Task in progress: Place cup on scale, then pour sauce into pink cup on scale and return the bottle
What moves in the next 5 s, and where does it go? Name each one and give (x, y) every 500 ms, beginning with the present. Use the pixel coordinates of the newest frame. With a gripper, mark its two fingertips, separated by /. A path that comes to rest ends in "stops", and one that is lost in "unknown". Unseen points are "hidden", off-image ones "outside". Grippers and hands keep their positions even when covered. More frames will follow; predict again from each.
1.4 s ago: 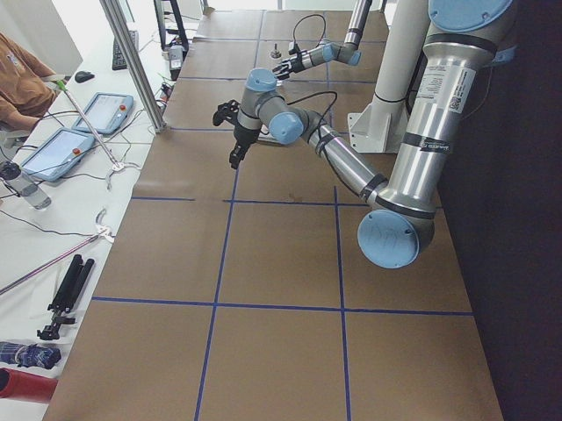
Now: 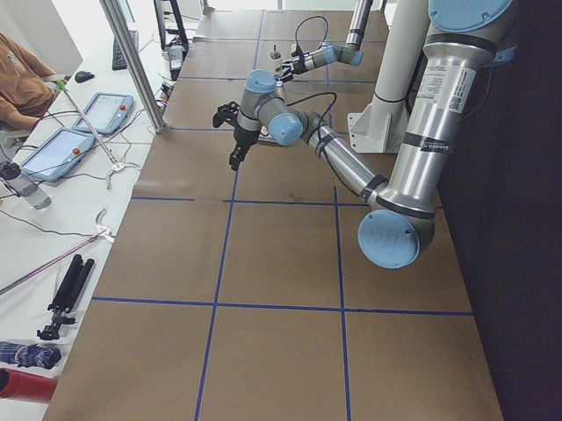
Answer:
robot's left gripper: (235, 170)/(241, 161) (235, 169)/(241, 161) (235, 170)/(241, 161) (235, 172)/(241, 163) (229, 178)/(237, 168) (212, 207)/(220, 196) (195, 252)/(205, 238) (197, 298)/(209, 269) (206, 307)/(217, 276) (202, 291)/(212, 260) (203, 281)/(215, 251)
robot's right gripper: (277, 81)/(279, 71) (283, 82)/(284, 72) (291, 79)/(291, 69) (302, 70)/(300, 61) (299, 62)/(296, 53) (285, 37)/(283, 30) (276, 13)/(271, 4) (281, 7)/outside stops

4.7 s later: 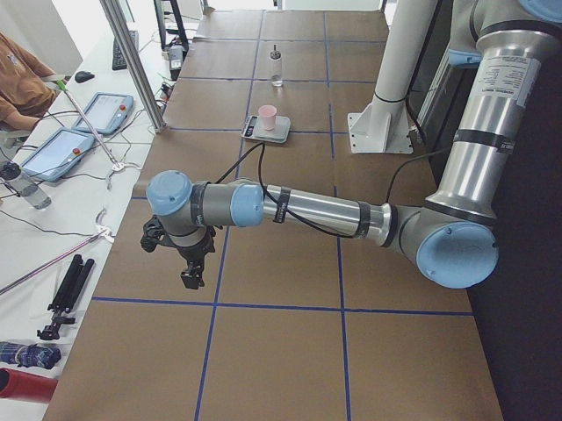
robot's left gripper: (201, 284)/(212, 254) (205, 281)/(217, 251) (203, 277)/(215, 249) (212, 289)/(221, 259) (221, 292)/(229, 261) (212, 302)/(221, 271) (215, 309)/(224, 277) (215, 307)/(224, 275) stops

